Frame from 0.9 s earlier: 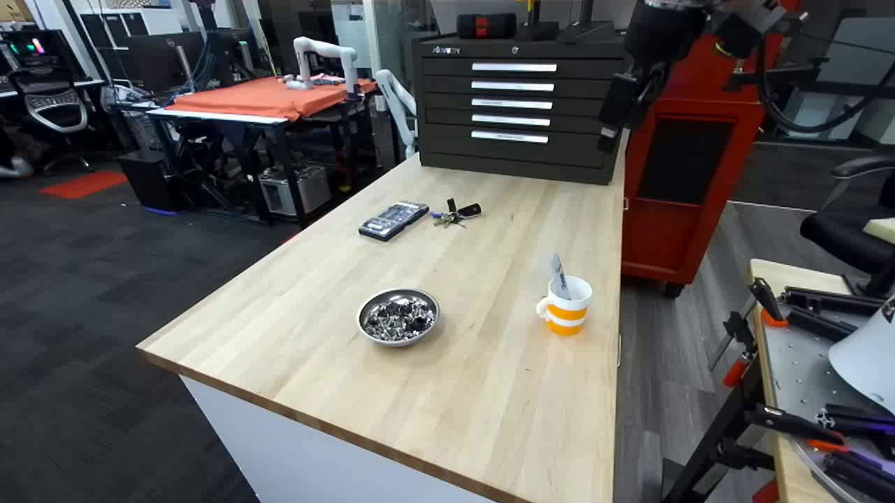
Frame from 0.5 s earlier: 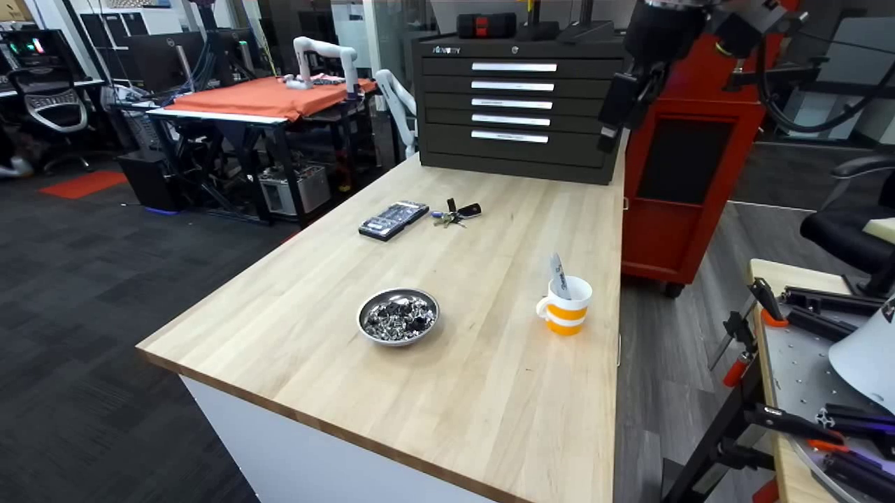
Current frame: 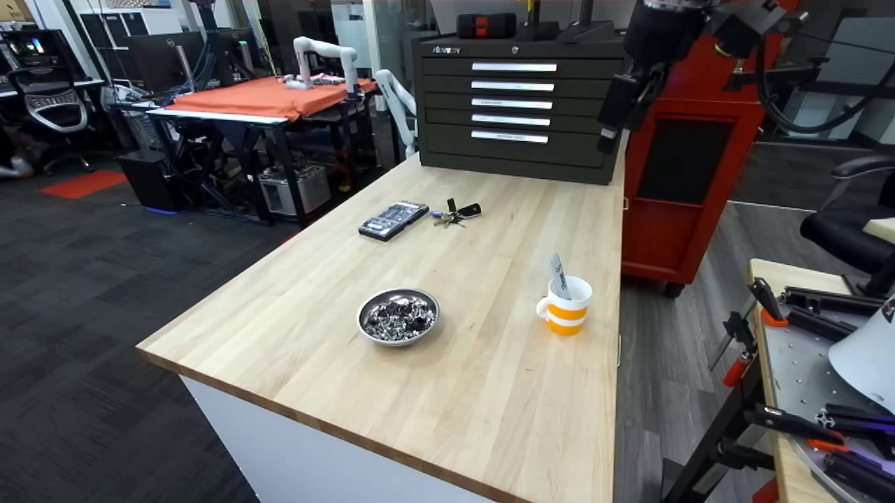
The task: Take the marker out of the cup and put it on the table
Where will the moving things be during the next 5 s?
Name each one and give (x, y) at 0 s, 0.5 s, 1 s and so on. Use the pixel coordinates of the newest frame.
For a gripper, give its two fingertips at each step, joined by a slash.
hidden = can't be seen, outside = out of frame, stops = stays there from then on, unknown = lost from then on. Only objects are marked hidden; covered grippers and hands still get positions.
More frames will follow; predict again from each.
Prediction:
black robot gripper: (604, 149)/(610, 138) (594, 168)/(599, 153) (573, 187)/(581, 171) (560, 211)/(572, 193) (558, 232)/(569, 212) (560, 243)/(569, 222) (561, 246)/(569, 225) (561, 251)/(569, 230) (558, 260)/(565, 238) (555, 270)/(562, 249) (555, 275)/(560, 259)

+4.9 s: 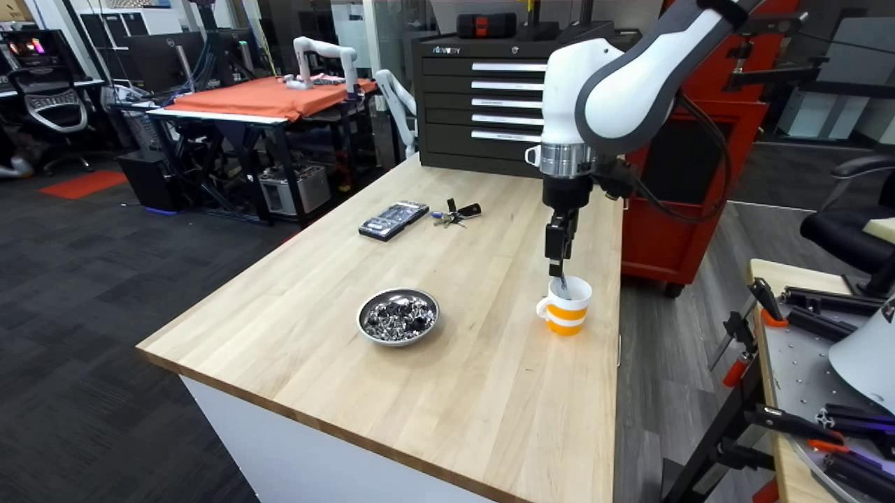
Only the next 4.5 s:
gray marker with green cap: (565, 286) (569, 286) (568, 283) (567, 278) (565, 260) (561, 226) (564, 241) (555, 262) (534, 282) (533, 284)
black robot gripper: (555, 275)/(561, 256) (555, 275)/(558, 267) (554, 271)/(557, 265) (552, 264)/(556, 259) (547, 243)/(551, 238) (543, 209)/(547, 205) (546, 227)/(551, 222) (545, 242)/(553, 234) (535, 247)/(548, 232) (526, 245)/(544, 226)

